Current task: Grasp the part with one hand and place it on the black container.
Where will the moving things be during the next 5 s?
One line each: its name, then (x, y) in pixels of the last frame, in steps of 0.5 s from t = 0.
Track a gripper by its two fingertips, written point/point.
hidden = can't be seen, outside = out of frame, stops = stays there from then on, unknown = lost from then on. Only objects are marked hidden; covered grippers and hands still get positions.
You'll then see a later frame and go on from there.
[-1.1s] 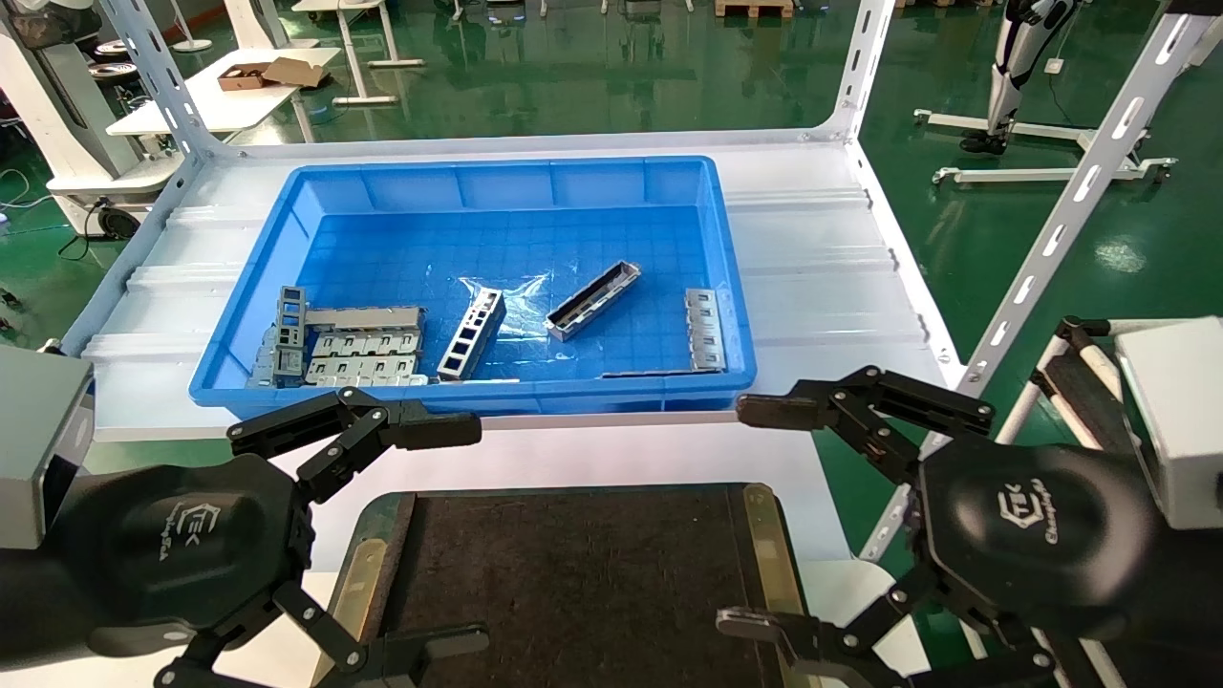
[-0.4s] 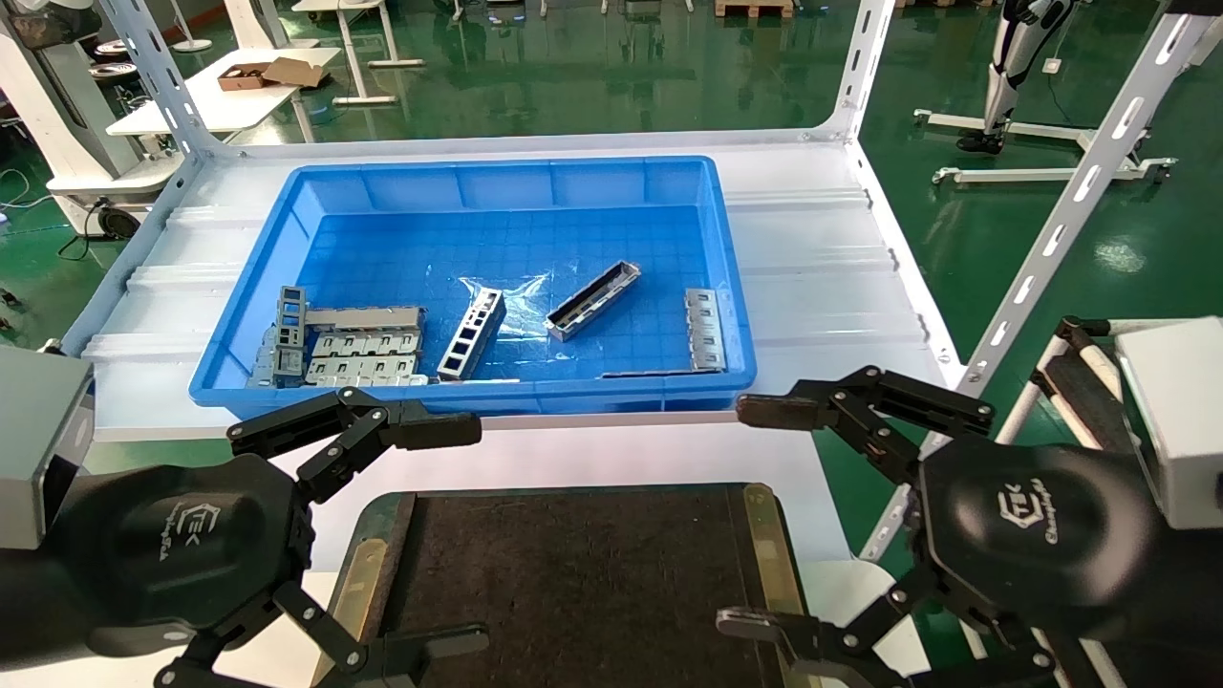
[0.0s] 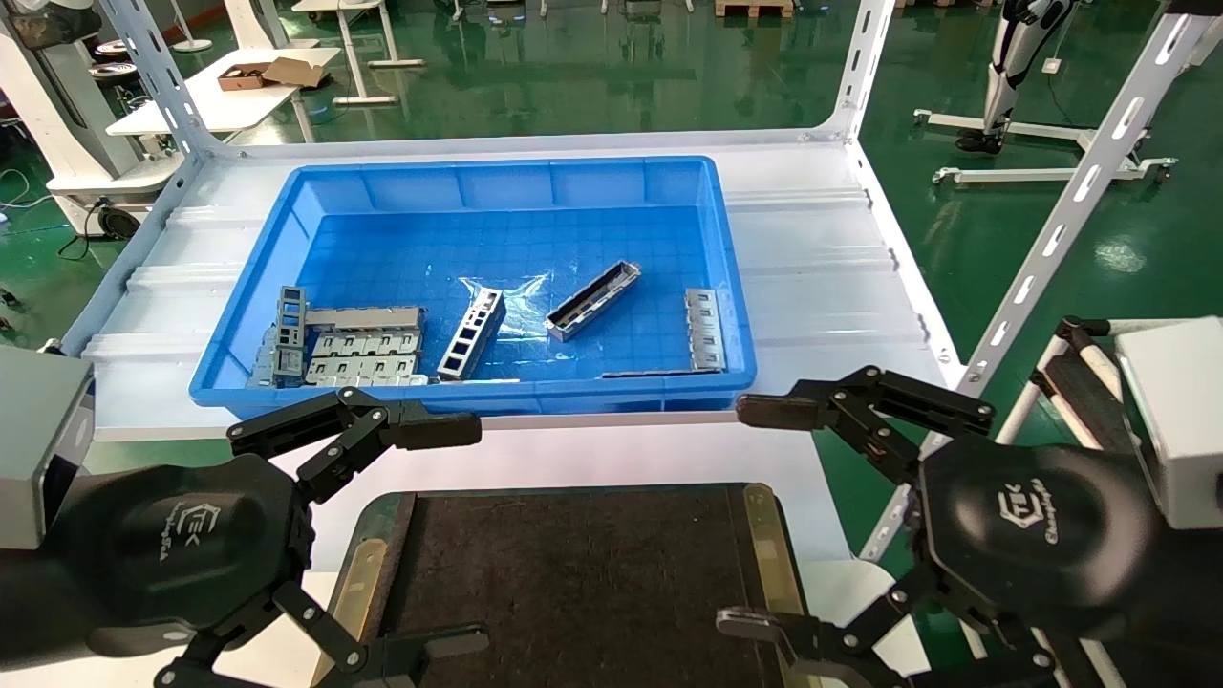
rectangular metal bracket: (592, 300) (592, 300) (592, 300) (592, 300) (592, 300) (592, 300) (593, 300) (597, 302) (623, 278) (667, 284) (662, 432)
robot's left gripper: (456, 621)/(455, 450) (505, 538)/(487, 397) (588, 387)/(548, 297) (620, 309)/(572, 250) (623, 301)/(573, 255) (611, 313)/(561, 270) (609, 315)/(565, 280) (609, 312)/(585, 292) (624, 278)/(611, 267) (658, 270)/(646, 254) (643, 455)/(633, 434)
robot's right gripper: (736, 619)/(736, 405) (736, 619)/(736, 405) (736, 619)/(736, 405) (736, 619)/(736, 405) (736, 619)/(736, 405) (735, 618)/(735, 405) (722, 598)/(724, 417) (701, 550)/(704, 450) (694, 510)/(695, 483) stops

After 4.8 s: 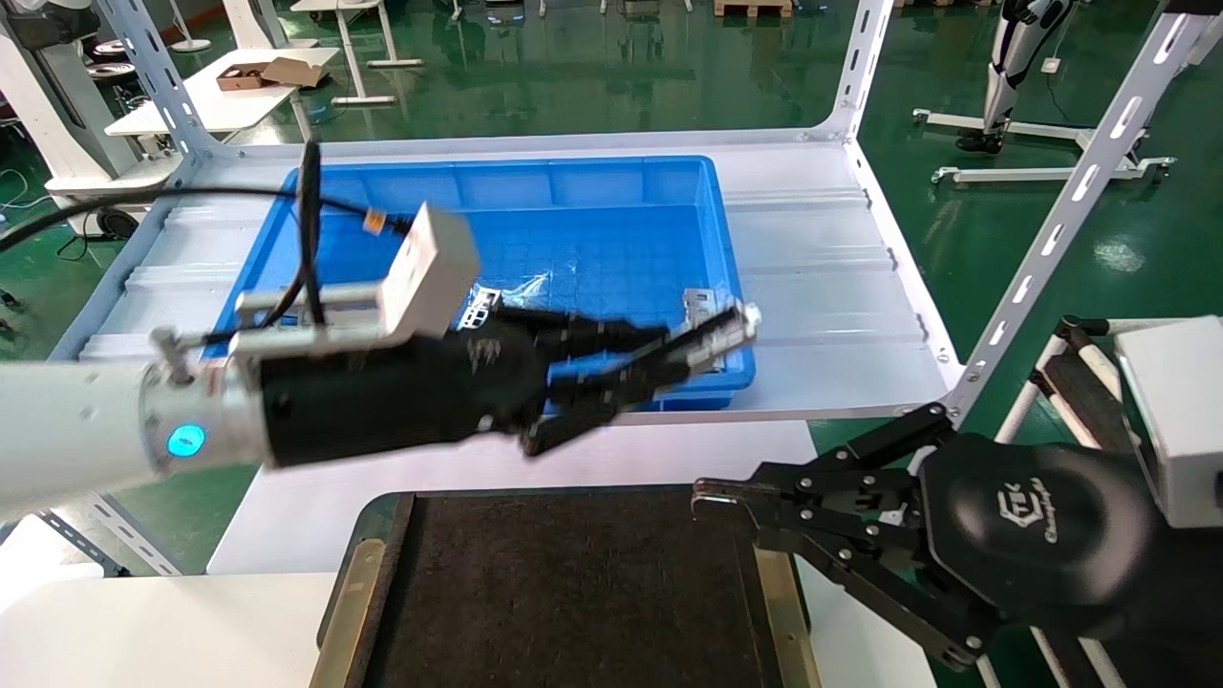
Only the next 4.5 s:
rectangular metal bracket: (686, 352) (625, 552) (590, 598) (596, 570) (594, 562) (598, 564) (601, 570) stops
robot's left gripper: (656, 367)/(646, 347) (620, 552)/(610, 532) (599, 590)/(585, 580) (598, 565)/(584, 563) (595, 557)/(581, 557) (597, 560)/(583, 562) (596, 567)/(581, 569) (606, 559)/(582, 561) (607, 565)/(562, 548) (578, 588)/(527, 541)
robot's right gripper: (694, 502)/(694, 491) (694, 502)/(694, 491) (694, 502)/(694, 491) (694, 502)/(694, 491) (694, 502)/(694, 491) (694, 502)/(694, 491) (694, 502)/(694, 491) (695, 523)/(697, 472) (707, 569)/(711, 436) (728, 608)/(730, 411)

